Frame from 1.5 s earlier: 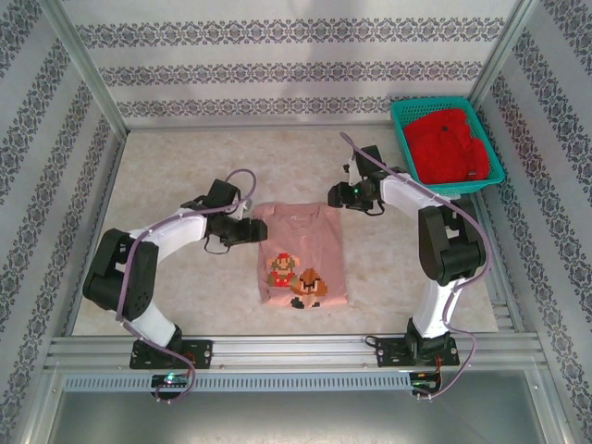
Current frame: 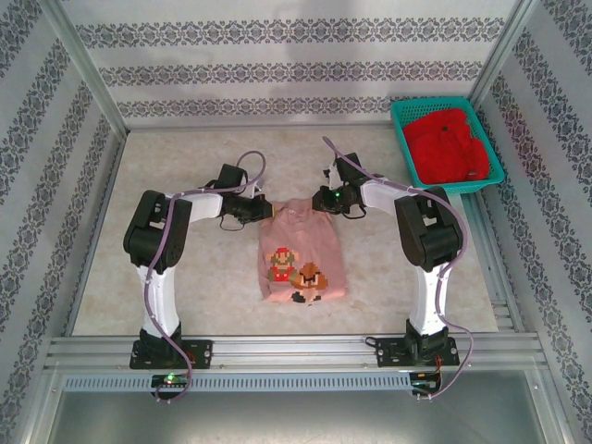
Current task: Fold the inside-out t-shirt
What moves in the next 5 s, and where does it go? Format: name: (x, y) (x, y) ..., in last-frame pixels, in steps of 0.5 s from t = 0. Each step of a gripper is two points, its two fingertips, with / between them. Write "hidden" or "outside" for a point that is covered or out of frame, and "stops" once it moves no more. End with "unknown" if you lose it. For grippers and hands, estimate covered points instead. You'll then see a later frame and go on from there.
pink printed t-shirt: (302, 253) (304, 235) (304, 233) (304, 232) (304, 231) (305, 232) (307, 230) stops
robot's left gripper: (272, 215)/(273, 215) (268, 197)/(268, 197) (265, 103)/(265, 103) (270, 197)/(270, 197) (275, 240)/(275, 240) (275, 215)/(276, 215) (268, 214)/(275, 214) (250, 212)/(268, 211) (255, 224)/(266, 223) (256, 230)/(275, 226) (266, 232)/(280, 228)
robot's right gripper: (314, 207)/(318, 208) (324, 190)/(325, 190) (330, 107)/(332, 108) (322, 191)/(324, 191) (335, 238)/(336, 238) (330, 211)/(332, 211) (329, 210)/(337, 211) (334, 209)/(348, 210) (326, 216)/(335, 217) (335, 210)/(348, 211) (330, 216)/(343, 217)

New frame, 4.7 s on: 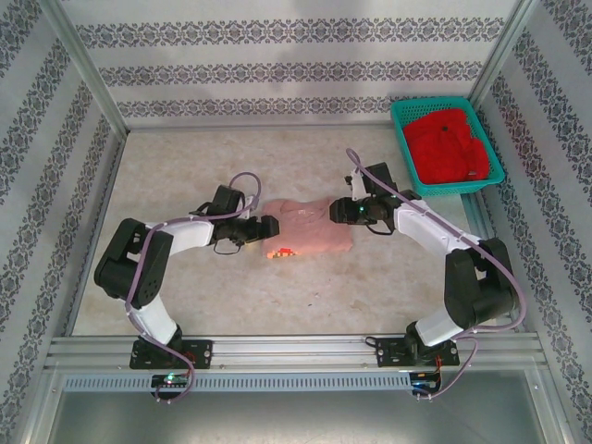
pink printed t-shirt: (306, 228) (308, 228) (283, 212) (206, 166) (191, 165) (179, 165) stops
robot's left gripper: (259, 237)/(278, 232) (275, 230)/(283, 228) (252, 207)/(253, 207) (177, 158)/(178, 159) (140, 160)/(155, 164) (127, 153)/(161, 147) (150, 221)/(181, 210) (164, 210)/(194, 205) (179, 211)/(209, 212) stops
robot's right gripper: (332, 215)/(345, 215) (330, 217)/(343, 218) (336, 213)/(348, 214) (333, 207)/(346, 208) (325, 208)/(344, 205) (339, 193)/(373, 184) (401, 213)/(435, 219) (393, 208)/(426, 212) (389, 199)/(421, 202) stops

